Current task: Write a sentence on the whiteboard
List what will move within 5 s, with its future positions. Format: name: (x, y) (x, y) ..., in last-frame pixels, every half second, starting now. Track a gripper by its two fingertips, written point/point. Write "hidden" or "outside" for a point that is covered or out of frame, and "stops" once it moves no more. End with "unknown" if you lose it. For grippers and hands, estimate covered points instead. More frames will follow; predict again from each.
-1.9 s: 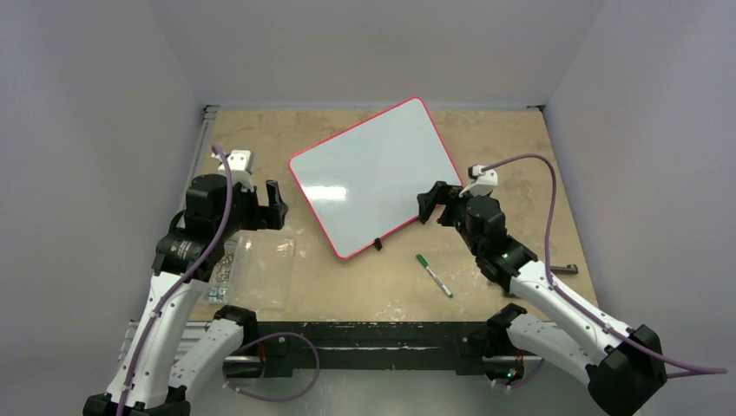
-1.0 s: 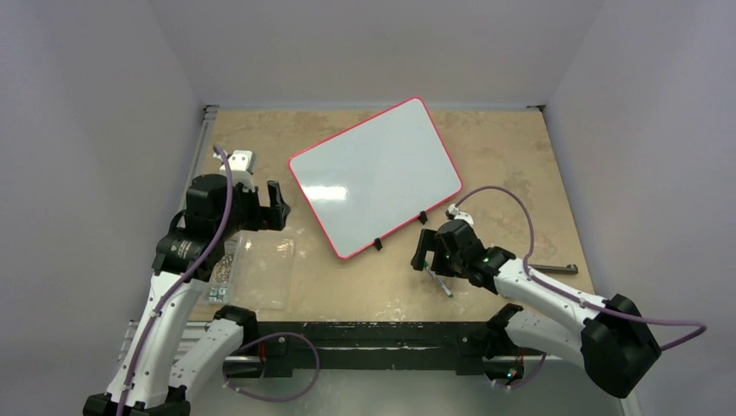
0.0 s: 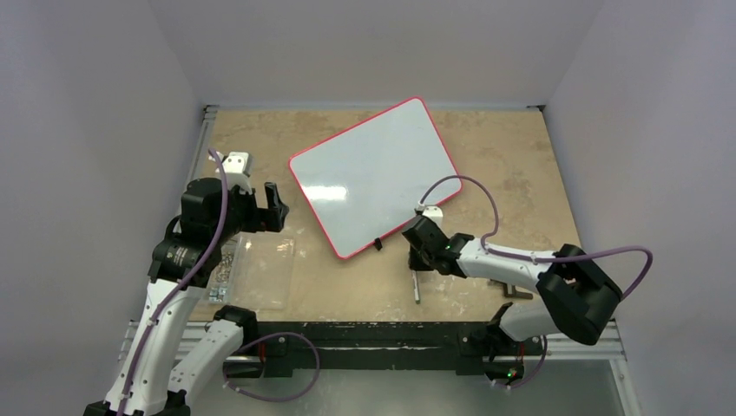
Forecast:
white marker pen: (414, 279) (400, 262) (386, 243) (379, 233) (381, 227) (372, 196) (375, 165) (378, 157) stops
green marker cap: hidden (386, 231) (375, 218) (367, 208) hidden (348, 176) (344, 150) stops
robot's left gripper: (251, 203)/(287, 207) (279, 202)/(309, 211) (335, 207)/(352, 208) (362, 207)/(371, 206) (370, 202)/(372, 202) (349, 172)/(350, 172) (341, 140)/(341, 140) stops
robot's right gripper: (412, 261)/(414, 261) (401, 247)/(402, 247) (372, 215)/(374, 214) (368, 213)/(369, 212) (368, 212)/(374, 207) (377, 201)/(400, 184) (374, 184)/(384, 168) (368, 173)/(371, 161) (361, 167)/(363, 158) (358, 160)/(359, 154) (357, 156)/(357, 152)

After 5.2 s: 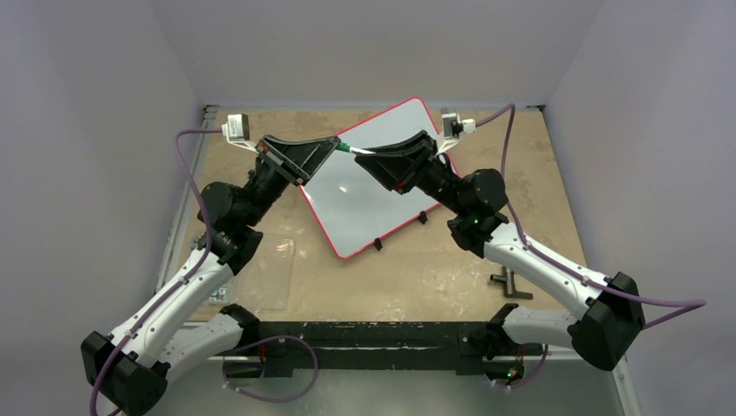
white marker pen: (375, 154) (375, 154) (373, 157) (373, 160) (388, 153) (414, 142) (434, 142) (447, 143) stops
green marker cap: (342, 147) (341, 148) (339, 152) (333, 155) (317, 151) (301, 145) hidden hidden hidden (415, 257) (416, 257)
robot's left gripper: (338, 139)/(338, 139) (338, 140)/(338, 140) (336, 144)/(336, 144) (332, 150)/(332, 150) (304, 143)/(304, 143) (315, 162)/(317, 162) (371, 224)/(373, 224) (416, 243)/(418, 244) (416, 241)/(429, 248) (409, 227)/(428, 240) (349, 164)/(370, 171)
robot's right gripper: (357, 156)/(358, 151) (357, 154)/(358, 150) (356, 153)/(357, 151) (357, 157)/(357, 156) (394, 147)/(394, 146) (414, 142)/(416, 141) (428, 137)/(431, 137) (447, 137)/(449, 137) stops

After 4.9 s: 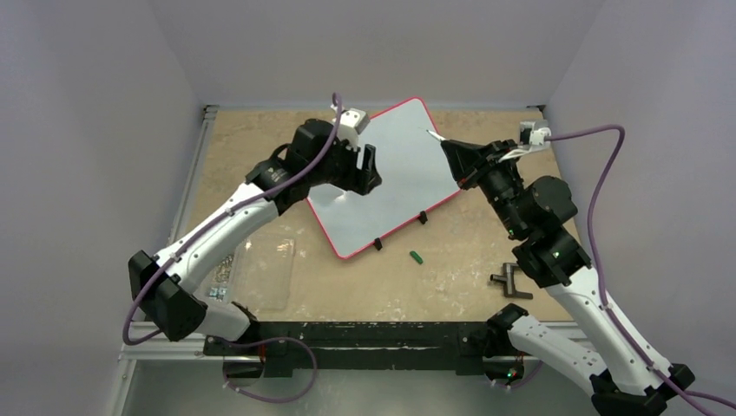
white marker pen: (452, 146) (443, 149) (429, 155) (425, 156) (419, 156) (421, 156) (421, 161) (412, 172) (388, 179) (363, 184) (351, 179)
robot's left gripper: (359, 170)/(380, 179) (326, 135)/(342, 136) (318, 122)/(336, 120) (318, 138)/(330, 134) (322, 145)/(330, 142) (329, 152)/(334, 151) (339, 152)/(340, 152) stops
robot's right gripper: (447, 140)/(450, 139) (438, 144)/(440, 143) (422, 150)/(425, 150) (416, 151)/(419, 150) (411, 152)/(413, 151) (414, 152)/(416, 151) (414, 157)/(416, 156) (405, 168)/(407, 167) (381, 180)/(383, 178) (352, 185)/(354, 182) (340, 176)/(342, 174)

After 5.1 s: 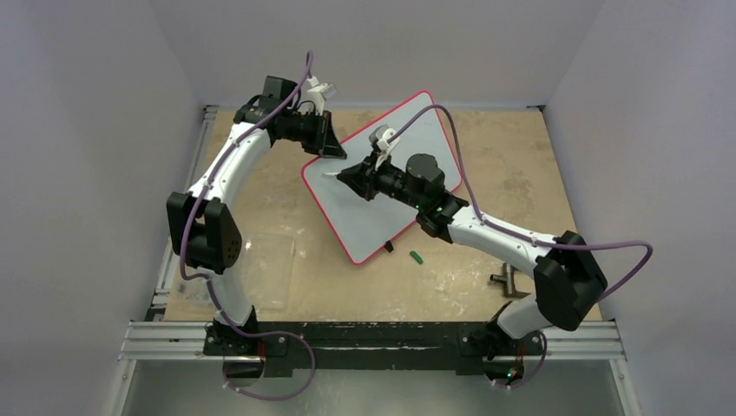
white marker pen: (348, 177) (347, 172) (346, 175) (344, 189) (346, 193) (352, 186) (354, 181) (354, 181) (356, 184) (358, 181) (356, 177)
robot's right gripper: (339, 173)/(341, 171) (339, 166)/(341, 164) (335, 166)/(337, 164) (329, 187)/(331, 185) (341, 191)/(343, 189) (344, 181)/(347, 179) (346, 175)/(348, 173) (344, 174)/(346, 172) (349, 182)/(351, 181) (350, 174)/(353, 173) (348, 171)/(351, 169)

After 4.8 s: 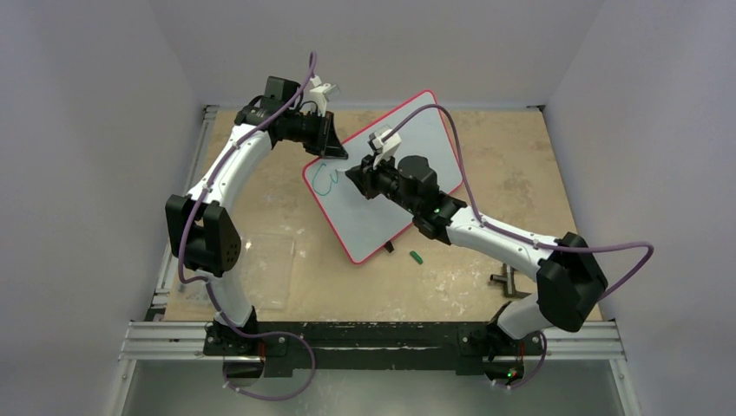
white marker pen: (358, 176) (354, 178) (358, 177) (361, 175) (360, 174) (361, 173) (366, 171) (368, 168) (369, 171) (377, 176) (384, 167)
robot's right gripper: (349, 170)/(351, 169) (345, 174)/(347, 172) (346, 175)/(348, 173) (353, 167)/(355, 166) (350, 168)/(353, 166) (352, 171)/(354, 169) (359, 178)/(361, 177) (360, 162)/(363, 160) (361, 164)/(364, 162) (368, 171)/(371, 169) (375, 162)/(378, 161)

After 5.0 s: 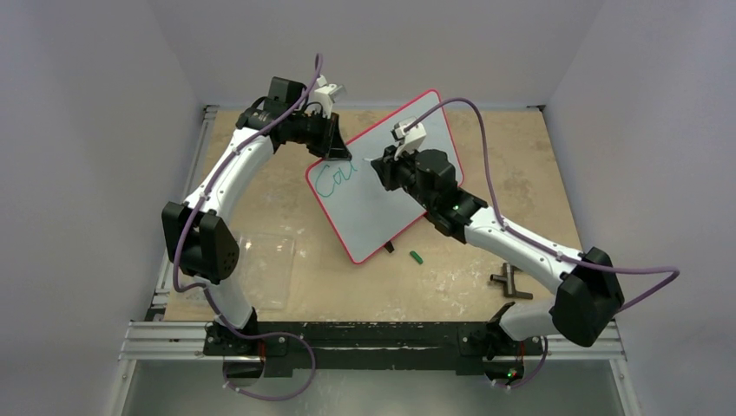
white marker pen: (384, 167) (381, 167) (378, 167) (382, 173) (379, 167) (387, 162) (399, 158) (412, 154) (406, 155) (398, 160) (399, 162)
robot's right gripper: (374, 161)/(377, 159) (368, 157)/(371, 156) (370, 161)/(373, 160) (372, 169)/(375, 168) (370, 163)/(373, 161) (375, 154)/(378, 152) (380, 151)/(383, 150) (401, 149)/(403, 148) (397, 151)/(399, 149) (386, 155)/(389, 154) (386, 157)/(388, 155)

